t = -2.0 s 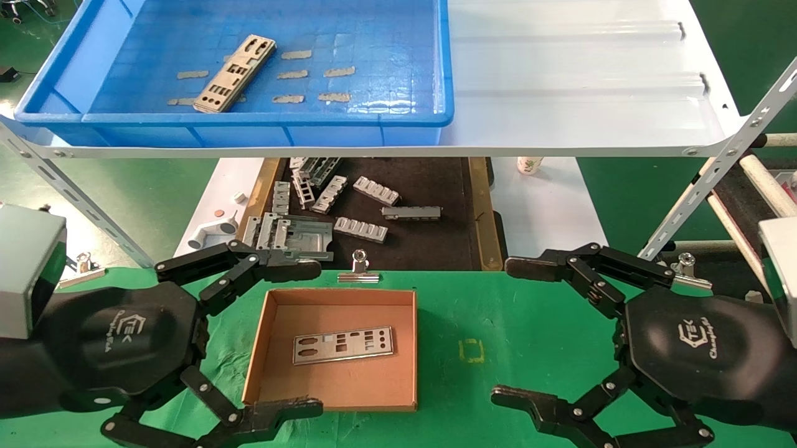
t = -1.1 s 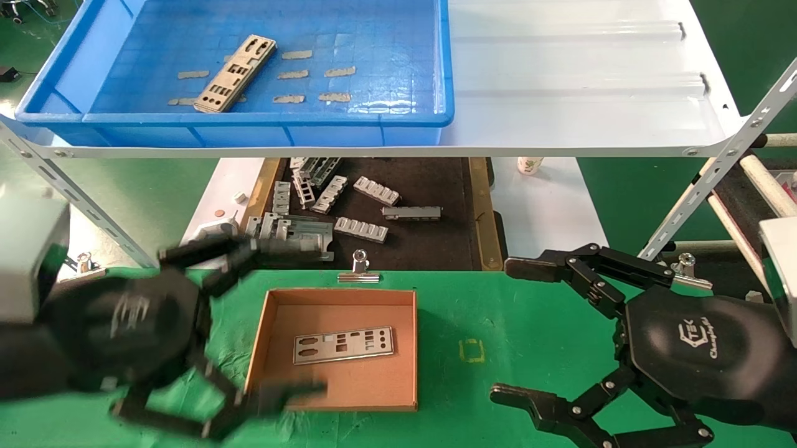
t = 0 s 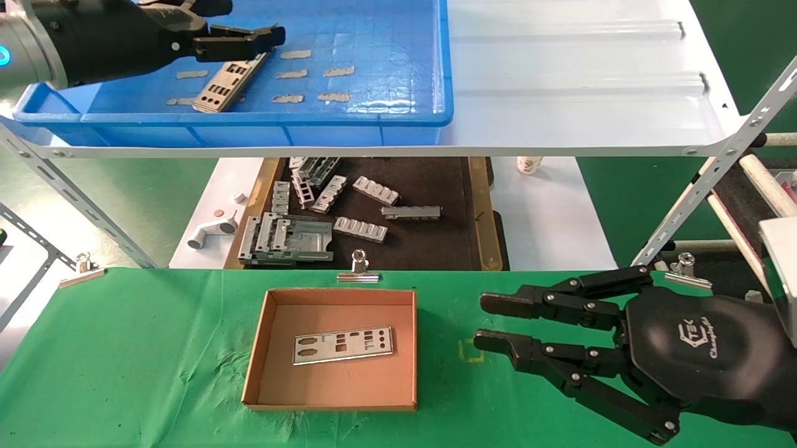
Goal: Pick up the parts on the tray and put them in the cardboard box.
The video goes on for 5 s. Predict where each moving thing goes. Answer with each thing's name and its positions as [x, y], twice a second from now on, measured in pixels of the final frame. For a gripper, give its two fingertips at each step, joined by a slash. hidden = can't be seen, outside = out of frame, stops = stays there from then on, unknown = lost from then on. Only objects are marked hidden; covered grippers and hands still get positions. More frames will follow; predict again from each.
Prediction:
silver metal I/O shield plate: [234, 73] [234, 73] [235, 73] [235, 73] [235, 72] [245, 50] [254, 29] [286, 168] [319, 308] [322, 339] [317, 343]
left gripper: [232, 5]/[284, 35] [220, 37]/[273, 66] [222, 47]/[266, 70] [227, 51]/[261, 68] [232, 55]/[257, 66] [245, 28]/[271, 43] [258, 1]/[285, 20] [299, 145]/[311, 174] [340, 289]/[336, 329] [352, 321]/[346, 359] [355, 325]/[351, 359]

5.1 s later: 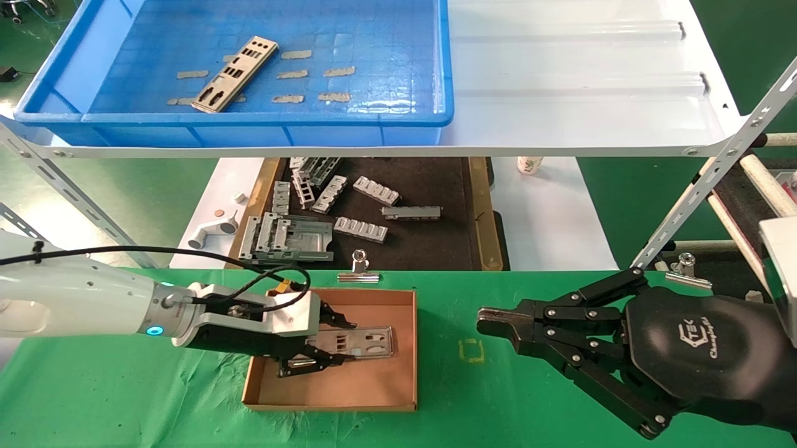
silver metal I/O shield plate: [316, 343] [324, 344] [333, 344] stops
left gripper: [356, 326]/[352, 358] [353, 321]/[351, 359] [350, 316]/[351, 359] [350, 303]/[352, 358] [352, 279]/[357, 352] [351, 261]/[367, 346] [339, 252]/[360, 350] [330, 263]/[337, 382] [319, 273]/[318, 416] [320, 271]/[319, 412] [320, 269]/[321, 408]
right gripper: [479, 315]/[478, 325] [479, 315]/[478, 325] [479, 315]/[478, 325] [479, 314]/[478, 325] [479, 314]/[478, 326] [483, 299]/[476, 345] [494, 280]/[481, 373] [504, 269]/[489, 391] stops

